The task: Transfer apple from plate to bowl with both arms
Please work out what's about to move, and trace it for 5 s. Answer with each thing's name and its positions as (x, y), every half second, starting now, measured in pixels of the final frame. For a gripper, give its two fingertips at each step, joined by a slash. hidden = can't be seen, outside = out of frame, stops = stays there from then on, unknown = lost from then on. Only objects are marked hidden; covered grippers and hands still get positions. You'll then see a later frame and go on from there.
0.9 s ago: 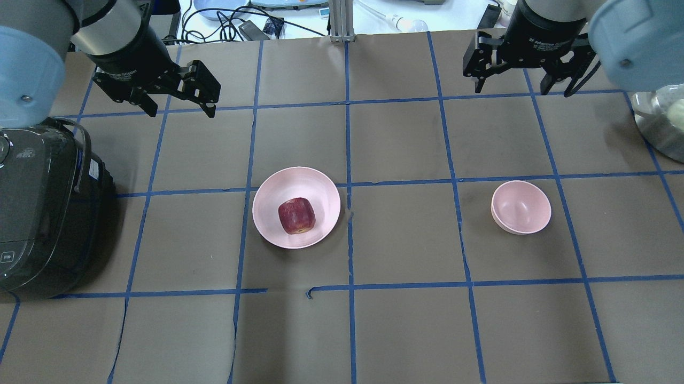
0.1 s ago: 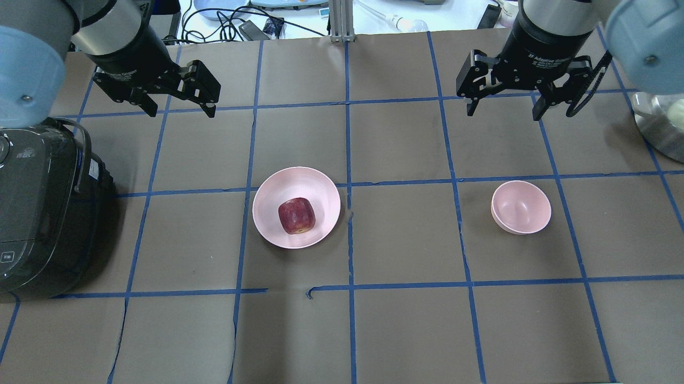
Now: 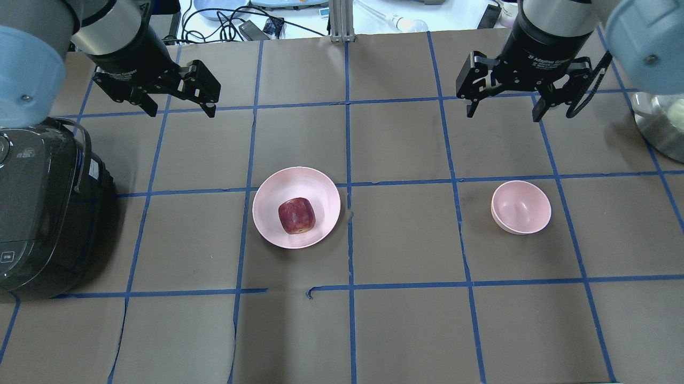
robot's left gripper: (158, 113)/(212, 113) (156, 111)/(210, 111) (155, 111)/(209, 111) (155, 110)/(210, 110) (161, 111)/(215, 111) (164, 117)/(218, 118) (168, 121)/(221, 121) (212, 147)/(261, 143) (258, 177)/(301, 172) (272, 202)/(311, 191) (281, 225)/(318, 214)
robot's right gripper: (471, 113)/(531, 118) (472, 113)/(532, 117) (475, 112)/(535, 116) (475, 112)/(535, 116) (475, 112)/(536, 116) (475, 108)/(535, 112) (506, 85)/(565, 93) (574, 114)/(631, 124) (550, 174)/(597, 181) (532, 206)/(574, 209) (527, 211)/(555, 213)

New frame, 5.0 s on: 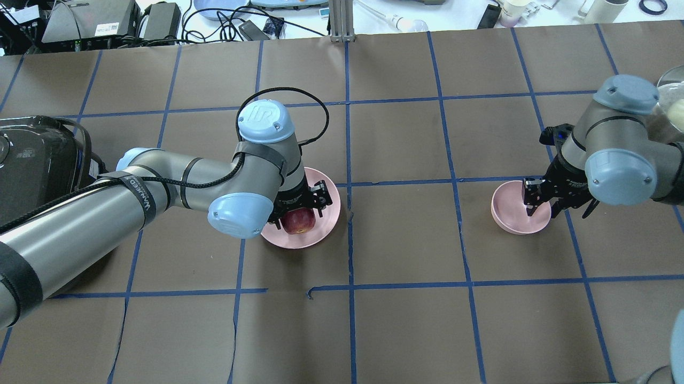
red apple: (297, 215) (301, 210) (305, 172) (310, 150) (330, 160) (357, 182) (386, 208) (390, 215) stops
small pink bowl: (520, 207) (506, 192) (445, 187) (402, 202) (387, 215) stops
robot's left gripper: (281, 225)/(318, 214) (287, 221)/(317, 211) (289, 180)/(321, 170) (295, 156)/(330, 143) (309, 168)/(342, 149) (349, 203)/(375, 178) (374, 221)/(396, 195) (380, 226)/(406, 196) (379, 196)/(410, 165) (330, 148)/(376, 118) (220, 115)/(278, 103)
robot's right gripper: (527, 211)/(555, 213) (529, 202)/(531, 202) (475, 188)/(477, 188) (417, 219)/(419, 220) (404, 224)/(410, 226) (413, 192)/(448, 200) (486, 166)/(531, 171) (515, 125)/(566, 130) (519, 107)/(576, 115) (494, 110)/(552, 114) (491, 111)/(549, 114)

